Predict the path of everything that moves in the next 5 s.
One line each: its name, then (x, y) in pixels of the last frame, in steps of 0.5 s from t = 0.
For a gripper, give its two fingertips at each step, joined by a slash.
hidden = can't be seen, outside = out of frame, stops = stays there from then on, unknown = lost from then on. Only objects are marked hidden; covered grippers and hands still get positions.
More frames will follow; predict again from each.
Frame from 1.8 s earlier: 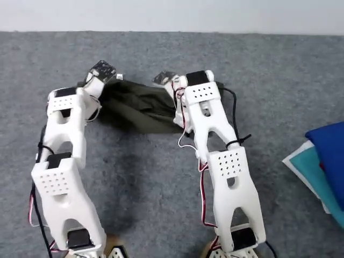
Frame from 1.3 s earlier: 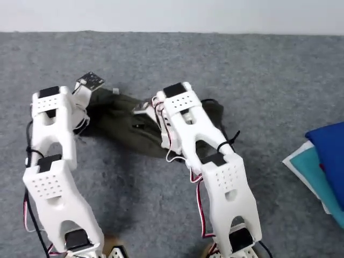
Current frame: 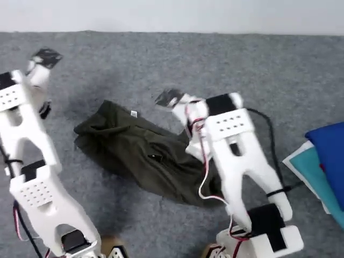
left gripper: (35, 116)/(44, 119) (30, 130)/(38, 133) (24, 142)/(32, 146) (21, 148)/(29, 150) (18, 152)/(26, 155) (19, 154)/(27, 156) stops
right gripper: (202, 160)/(207, 153) (184, 164)/(193, 154) (171, 167)/(181, 156) (175, 172)/(184, 161) (178, 174)/(186, 164) (176, 168)/(182, 161) (174, 162)/(178, 157) (185, 151)/(187, 148) (215, 132)/(218, 130) (227, 126)/(234, 119) (210, 153)/(222, 141)

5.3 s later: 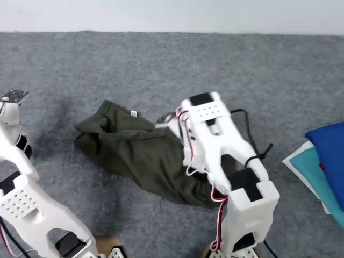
dark olive green garment: (162, 154) (162, 154) (162, 155) (162, 156) (162, 159) (171, 170) stops
left gripper: (20, 156)/(28, 159) (19, 157)/(27, 159) (19, 158)/(27, 160) (18, 159)/(26, 161) (19, 160)/(27, 161) (28, 139)/(37, 142) (73, 117)/(81, 123) (97, 141)/(106, 149) (96, 146)/(113, 150) (111, 138)/(118, 139) (110, 108)/(132, 109)
right gripper: (197, 178)/(210, 164) (202, 187)/(214, 173) (208, 195)/(219, 181) (207, 198)/(215, 187) (196, 192)/(199, 188) (210, 203)/(214, 199) (210, 181)/(220, 169) (232, 170)/(244, 160) (232, 170)/(244, 160) (232, 170)/(244, 160) (222, 174)/(235, 163)

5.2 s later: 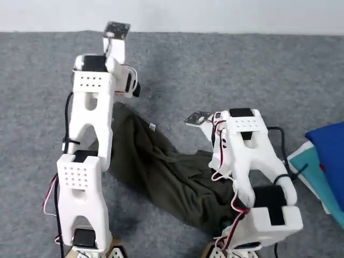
dark olive green garment: (168, 170) (167, 170) (167, 170) (167, 170) (167, 170) (167, 170) (167, 170) (167, 170) (167, 170) (163, 167) (157, 163)
left gripper: (109, 96)/(138, 97) (88, 92)/(118, 91) (86, 113)/(110, 115) (84, 134)/(102, 138) (83, 153)/(97, 158) (89, 158)/(103, 164) (93, 158)/(107, 164) (93, 158)/(108, 164) (92, 156)/(111, 161) (87, 146)/(97, 149) (79, 138)/(83, 139)
right gripper: (219, 175)/(231, 165) (218, 175)/(230, 164) (219, 183)/(232, 173) (220, 192)/(233, 182) (219, 203)/(231, 192) (210, 217)/(220, 204) (209, 218)/(217, 207) (209, 217)/(214, 209) (209, 217)/(213, 212) (210, 215)/(215, 209) (210, 212)/(217, 204)

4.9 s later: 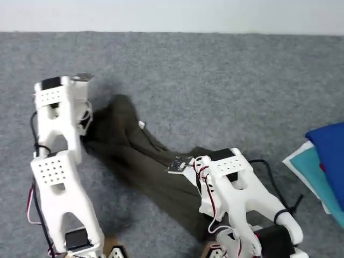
dark olive green garment: (160, 164) (148, 159) (145, 159) (143, 159) (143, 159) (143, 159) (142, 160) (142, 162) (143, 163) (145, 164) (146, 166)
left gripper: (82, 138)/(85, 139) (67, 139)/(71, 140) (64, 139)/(73, 140) (44, 136)/(66, 133) (39, 162)/(66, 157) (40, 162)/(66, 158) (39, 162)/(66, 158) (39, 163)/(65, 159) (48, 152)/(73, 150) (58, 140)/(80, 142) (67, 129)/(88, 134)
right gripper: (211, 214)/(217, 207) (207, 203)/(218, 191) (213, 173)/(226, 162) (218, 155)/(232, 145) (210, 151)/(225, 143) (212, 156)/(225, 150) (201, 167)/(211, 161) (190, 179)/(198, 173) (197, 173)/(205, 166) (203, 168)/(213, 159) (209, 162)/(220, 152)

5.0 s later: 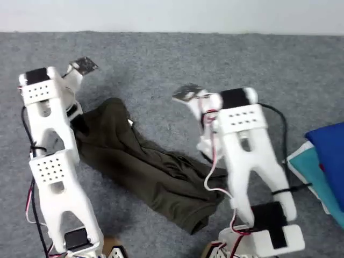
dark olive green garment: (146, 166) (146, 162) (147, 159) (150, 160) (166, 181) (163, 184) (158, 182) stops
left gripper: (67, 129)/(88, 134) (75, 120)/(90, 125) (83, 111)/(92, 115) (101, 116)/(104, 119) (154, 173)/(156, 177) (152, 165)/(167, 173) (79, 151)/(107, 156) (27, 164)/(59, 161) (23, 166)/(55, 163) (20, 170)/(52, 166) (23, 177)/(55, 173)
right gripper: (209, 162)/(220, 152) (220, 168)/(232, 158) (231, 174)/(243, 165) (243, 180)/(256, 172) (261, 186)/(275, 179) (250, 185)/(263, 178) (200, 182)/(211, 170) (179, 178)/(189, 165) (179, 175)/(191, 163) (180, 174)/(192, 163) (185, 178)/(194, 170)

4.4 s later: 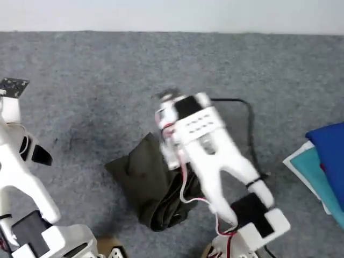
dark olive green garment: (157, 182) (158, 182) (159, 183) (171, 171) (195, 148) (195, 148) (195, 147) (195, 145) (195, 142) (200, 137) (238, 96)
left gripper: (20, 169)/(52, 165) (22, 176)/(54, 172) (25, 183)/(57, 179) (26, 188)/(58, 183) stops
right gripper: (180, 173)/(192, 161) (184, 177)/(193, 168) (189, 181)/(195, 176) (203, 168)/(207, 165) (228, 137)/(233, 134) (235, 128)/(248, 126) (235, 128)/(251, 126) (222, 139)/(236, 137) (209, 150)/(221, 149) (219, 141)/(224, 141) (255, 111)/(260, 111)

